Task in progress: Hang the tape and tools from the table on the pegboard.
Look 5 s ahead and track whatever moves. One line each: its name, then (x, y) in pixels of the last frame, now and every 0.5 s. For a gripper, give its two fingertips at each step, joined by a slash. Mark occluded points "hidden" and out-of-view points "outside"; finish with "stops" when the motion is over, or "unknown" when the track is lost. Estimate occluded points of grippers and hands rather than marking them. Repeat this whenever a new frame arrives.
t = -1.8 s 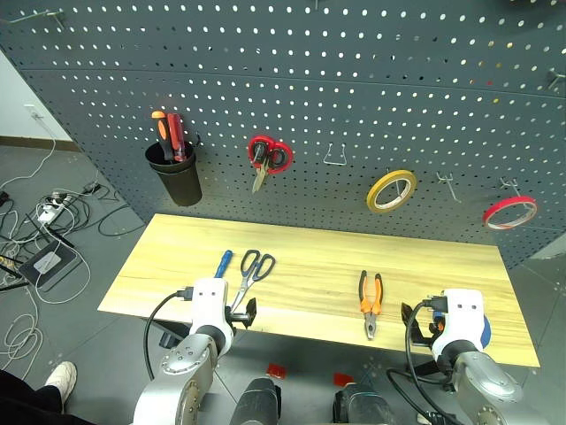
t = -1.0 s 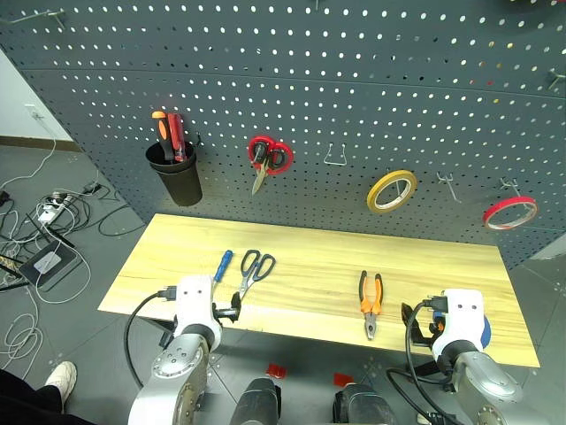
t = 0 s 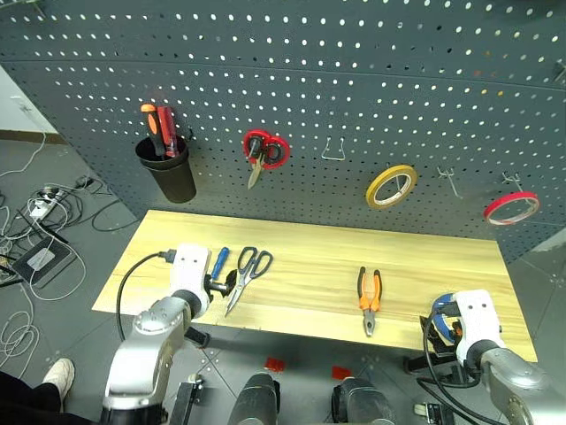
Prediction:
blue tape roll: (457, 318) (460, 311) (467, 304) (471, 299) (472, 296) (474, 294) (477, 281) (481, 262) (474, 234) (468, 203) (465, 201)
orange and black pliers: (369, 300) (370, 295) (373, 287) (376, 282) (378, 281) (380, 279) (379, 283) (376, 290) (374, 298) (373, 303) (374, 303)
blue-handled scissors: (248, 274) (244, 267) (243, 257) (242, 250) (242, 247) (242, 243) (243, 249) (245, 259) (248, 269) (251, 274) (250, 273)
blue-handled screwdriver: (216, 272) (210, 265) (207, 257) (205, 251) (205, 248) (205, 244) (207, 249) (210, 258) (214, 266) (218, 270) (218, 269)
left gripper: (180, 264)/(236, 270) (301, 234)/(322, 259) (351, 250)/(356, 289) (376, 254)/(374, 299) (384, 252)/(380, 298) (392, 249)/(387, 296) (379, 250)/(380, 293) (355, 251)/(368, 290) (341, 241)/(363, 277) (351, 223)/(374, 258) (358, 219)/(381, 256)
right gripper: (421, 316)/(471, 315) (423, 313)/(472, 312) (418, 298)/(468, 299) (422, 290)/(468, 293) (433, 289)/(470, 292) (444, 287)/(473, 291) (447, 281)/(467, 282) (445, 272)/(459, 269) (434, 252)/(446, 245) (428, 223)/(442, 216) (429, 219)/(442, 213)

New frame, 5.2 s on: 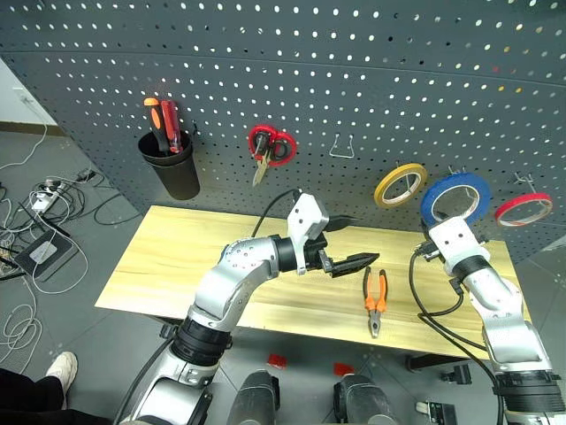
blue tape roll: (456, 203) (461, 191) (471, 178) (483, 173) (494, 174) (495, 174) (493, 173) (495, 173) (484, 184) (478, 202) (469, 208)
orange and black pliers: (375, 302) (376, 298) (376, 286) (377, 280) (380, 281) (380, 281) (380, 281) (388, 271) (372, 229) (362, 163) (362, 120)
blue-handled scissors: (250, 272) (249, 268) (246, 256) (242, 251) (245, 248) (245, 247) (245, 247) (244, 248) (245, 257) (252, 269) (254, 274)
blue-handled screwdriver: (218, 268) (217, 266) (209, 256) (203, 251) (207, 248) (207, 247) (207, 247) (205, 248) (208, 256) (217, 266) (219, 272)
left gripper: (356, 219)/(380, 255) (352, 228)/(372, 264) (300, 263)/(318, 299) (286, 274)/(308, 308) (284, 278)/(307, 312) (284, 274)/(309, 307) (287, 270)/(311, 305) (294, 265)/(319, 302) (290, 242)/(318, 278) (282, 215)/(313, 248) (276, 193)/(310, 222)
right gripper: (423, 220)/(436, 215) (432, 258)/(492, 254) (387, 272)/(435, 273) (368, 275)/(412, 278) (360, 274)/(404, 277) (367, 274)/(395, 277) (370, 275)/(394, 278) (372, 268)/(397, 263) (353, 226)/(386, 212) (342, 157)/(381, 143) (340, 115)/(385, 98)

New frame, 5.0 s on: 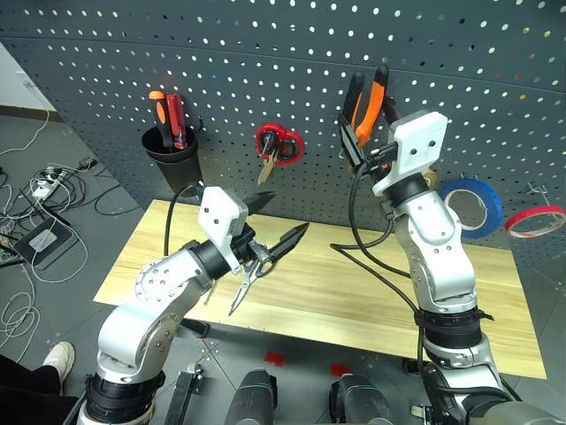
blue tape roll: (469, 208) (469, 208) (470, 208) (471, 208) (472, 207) (479, 200) (495, 187) (514, 179) (519, 177) stops
orange and black pliers: (362, 120) (363, 120) (363, 120) (360, 136) (359, 141) (362, 132) (375, 107) (387, 87) (390, 82) stops
blue-handled scissors: (254, 274) (254, 274) (254, 274) (255, 273) (255, 273) (255, 266) (253, 251) (251, 242) (253, 239) (256, 236) (259, 232)
blue-handled screwdriver: (219, 272) (219, 272) (219, 272) (220, 271) (220, 271) (220, 262) (218, 247) (213, 238) stops
left gripper: (276, 193)/(310, 222) (273, 179)/(308, 207) (270, 165)/(307, 191) (271, 163)/(308, 189) (274, 170)/(311, 196) (259, 211)/(293, 229) (212, 256)/(254, 263) (211, 251)/(255, 256) (219, 250)/(258, 255) (229, 248)/(255, 253) (240, 246)/(251, 250)
right gripper: (340, 115)/(385, 98) (341, 115)/(385, 97) (343, 115)/(386, 97) (338, 123)/(389, 102) (336, 146)/(382, 120) (333, 220)/(366, 184) (321, 276)/(341, 231) (314, 277)/(334, 233) (313, 271)/(334, 228) (317, 268)/(339, 226) (321, 265)/(344, 224)

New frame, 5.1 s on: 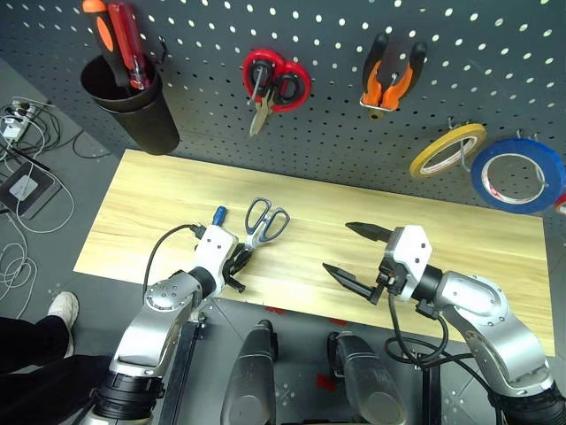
blue tape roll: (517, 176) (491, 197) (478, 210) (477, 214) (472, 213) (472, 214) (475, 210) (487, 198) (501, 189) (511, 185) (522, 180)
orange and black pliers: (389, 81) (371, 120) (368, 143) (366, 147) (362, 148) (361, 148) (364, 142) (371, 124) (381, 107) (389, 96) (396, 85)
blue-handled scissors: (259, 231) (263, 205) (255, 188) (272, 175) (278, 176) (279, 176) (283, 161) (284, 141) (284, 126) (284, 117) (284, 107)
blue-handled screwdriver: (210, 235) (217, 253) (225, 267) (225, 271) (223, 273) (222, 273) (222, 269) (222, 257) (219, 246) (216, 240) (213, 233)
left gripper: (242, 245)/(250, 250) (249, 222)/(256, 226) (242, 212)/(251, 215) (258, 200)/(266, 204) (263, 200)/(271, 204) (255, 203)/(274, 212) (233, 208)/(270, 223) (204, 226)/(245, 235) (194, 224)/(232, 229) (200, 223)/(227, 227) (207, 222)/(221, 224)
right gripper: (322, 264)/(345, 224) (347, 238)/(376, 198) (341, 221)/(371, 177) (343, 210)/(376, 170) (344, 212)/(378, 175) (347, 219)/(380, 181) (340, 235)/(370, 195) (318, 253)/(343, 213) (305, 251)/(330, 212) (306, 247)/(331, 210) (306, 243)/(333, 208)

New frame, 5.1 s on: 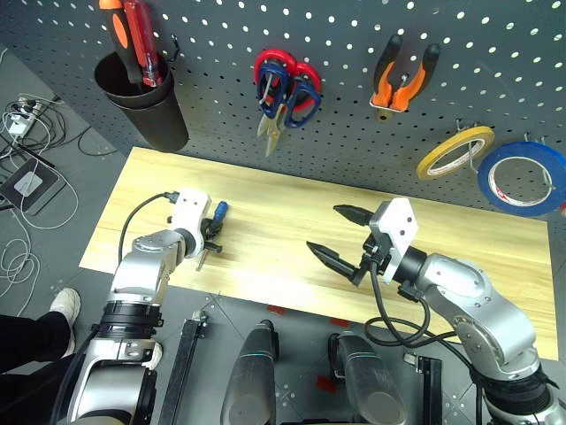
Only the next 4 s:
blue tape roll: (524, 179) (508, 188) (493, 202) (486, 210) (485, 212) (483, 211) (478, 212) stops
orange and black pliers: (398, 82) (386, 102) (377, 126) (374, 138) (372, 141) (371, 141) (366, 144) stops
blue-handled scissors: (284, 105) (284, 121) (288, 142) (289, 153) (289, 156) (288, 156) (285, 159) stops
blue-handled screwdriver: (212, 232) (223, 224) (219, 176) (192, 102) (166, 67) (156, 76) (178, 119) (197, 144) (200, 147)
left gripper: (208, 221)/(220, 224) (223, 214)/(235, 219) (217, 168)/(230, 172) (186, 96)/(203, 99) (160, 62)/(176, 63) (151, 72)/(167, 72) (136, 82)/(177, 83) (163, 104)/(224, 109) (208, 176)/(261, 182)
right gripper: (306, 242)/(333, 207) (316, 237)/(342, 200) (319, 227)/(346, 191) (319, 211)/(349, 176) (319, 203)/(351, 169) (319, 202)/(351, 168) (317, 202)/(350, 168) (322, 206)/(356, 171) (354, 225)/(392, 202)

